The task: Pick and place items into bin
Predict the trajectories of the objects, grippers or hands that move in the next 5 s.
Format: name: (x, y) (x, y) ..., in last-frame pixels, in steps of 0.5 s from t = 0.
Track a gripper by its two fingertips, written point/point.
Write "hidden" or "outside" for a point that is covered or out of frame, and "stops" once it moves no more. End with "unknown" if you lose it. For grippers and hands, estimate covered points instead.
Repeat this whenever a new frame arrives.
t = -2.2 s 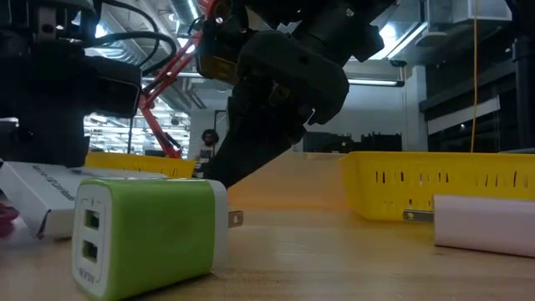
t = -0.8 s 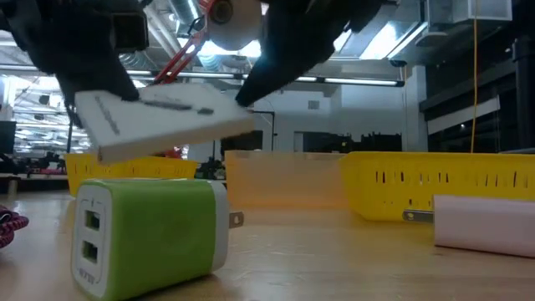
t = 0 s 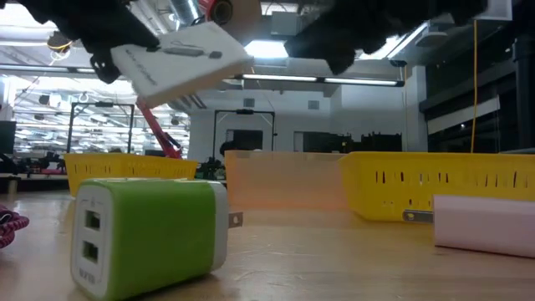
white card reader box: (181, 64) (229, 60) (262, 86) (273, 108) (284, 131) (294, 153) hidden hidden hidden hidden hidden
robot's left gripper: (161, 53)/(159, 46) (209, 54)/(211, 49) (242, 80)/(245, 76) (267, 89)/(270, 85) (269, 112)/(274, 109) (281, 142)/(286, 139) (277, 150)/(281, 148) (275, 151)/(285, 145) (272, 135)/(284, 130) (278, 74)/(286, 70) (258, 75)/(261, 72)
robot's right gripper: (288, 52)/(288, 52) (330, 55)/(330, 55) (346, 60)/(346, 60) (383, 51)/(383, 51) (386, 54)/(386, 54) (387, 66)/(387, 66) (388, 70)/(388, 70) (388, 70)/(388, 70) (388, 70)/(388, 70) (388, 75)/(388, 75) (388, 79)/(388, 79)

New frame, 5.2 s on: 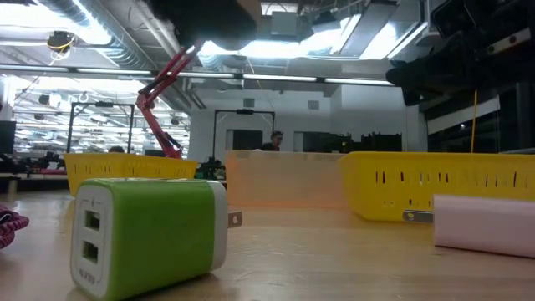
pink braided cable: (7, 227) (7, 227) (7, 227) (7, 227) (7, 227) (7, 227) (7, 227) (7, 228) (11, 213) (32, 127) (70, 33)
robot's left gripper: (253, 31)/(253, 26) outside outside outside (10, 61)/(10, 61) (35, 91)/(6, 84) (12, 172)/outside outside outside (13, 143)/(11, 143) outside

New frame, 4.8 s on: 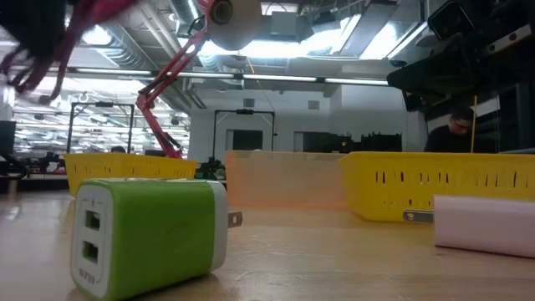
pink braided cable: (59, 40) (88, 22) (113, 35) (136, 38) (156, 42) (175, 49) (182, 59) (177, 76) (145, 103) (139, 121) (138, 133)
robot's left gripper: (53, 59)/(51, 58) outside outside (141, 10)/(139, 9) (177, 35)/(177, 34) (184, 44)/(184, 43) (197, 65)/(197, 64) (186, 84)/(186, 84) (132, 112)/(132, 111) (134, 122)/(135, 122) (132, 142)/(133, 142)
robot's right gripper: (389, 82)/(389, 82) (389, 82)/(389, 82) (389, 82)/(389, 82) (389, 82)/(389, 82) (389, 82)/(389, 82) (387, 80)/(387, 80) (387, 81)/(387, 81) (380, 85)/(380, 85) (376, 87)/(376, 87) stops

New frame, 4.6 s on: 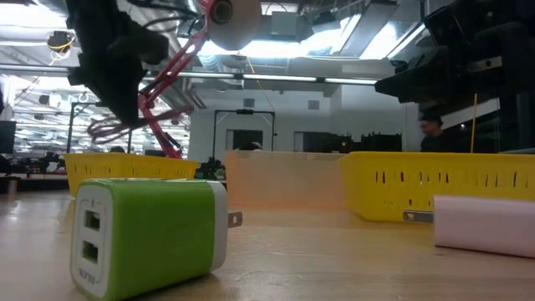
pink braided cable: (140, 124) (137, 136) (135, 148) (135, 160) hidden hidden hidden hidden hidden hidden hidden
robot's left gripper: (134, 129)/(134, 128) (133, 144)/(133, 144) (126, 152)/(127, 152) (122, 163)/(122, 164) (122, 163)/(124, 164) (160, 124)/(161, 124) (198, 71)/(198, 71) (217, 15)/(217, 15) (189, 18)/(189, 17) (193, 14)/(193, 14) (184, 7)/(183, 7)
robot's right gripper: (376, 89)/(376, 89) (376, 91)/(376, 91) (378, 96)/(378, 96) (378, 98)/(378, 98) (378, 98)/(378, 98) (378, 98)/(378, 98) (378, 100)/(378, 100) (376, 87)/(376, 87) (378, 81)/(378, 81) (397, 46)/(397, 46) (515, 40)/(515, 40)

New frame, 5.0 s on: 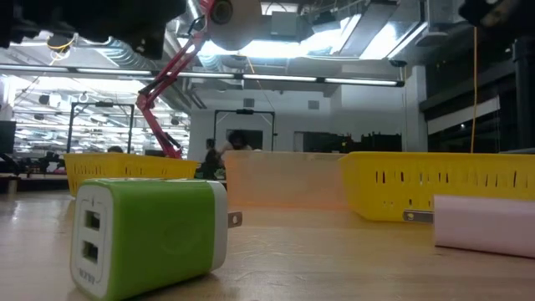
pink wall charger: (483, 225) (483, 225) (483, 225) (483, 225) (483, 225) (483, 225) (468, 225) (460, 225) (462, 224) (460, 175) (452, 54)
robot's left gripper: (184, 7)/(183, 7) (188, 23)/(188, 22) (192, 22)/(192, 22) stops
robot's right gripper: (515, 40)/(515, 40) outside outside outside/(506, 137) (501, 199)/(469, 188) (489, 208)/(468, 195) (462, 229)/(454, 211) (470, 254)/(454, 227) (461, 241)/(453, 227) (487, 229)/(473, 218) (446, 37)/(438, 52)

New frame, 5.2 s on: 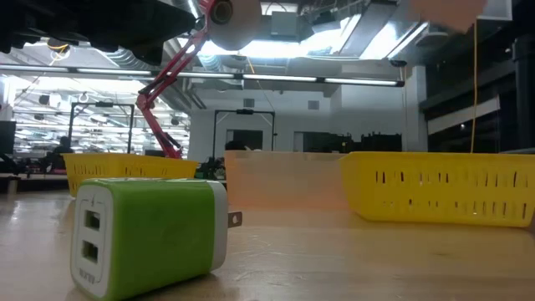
pink wall charger: (449, 5) (473, 1) (446, 0) hidden (436, 32) (474, 71) (441, 92) (425, 108) hidden hidden hidden
robot's right gripper: outside/(454, 12) (500, 3)/(490, 25) outside outside (427, 40)/(438, 49) (472, 76)/(484, 77) (447, 102)/(448, 100) (429, 115)/(420, 116) (431, 151)/(422, 148) (430, 188)/(422, 182) (432, 194)/(419, 184)

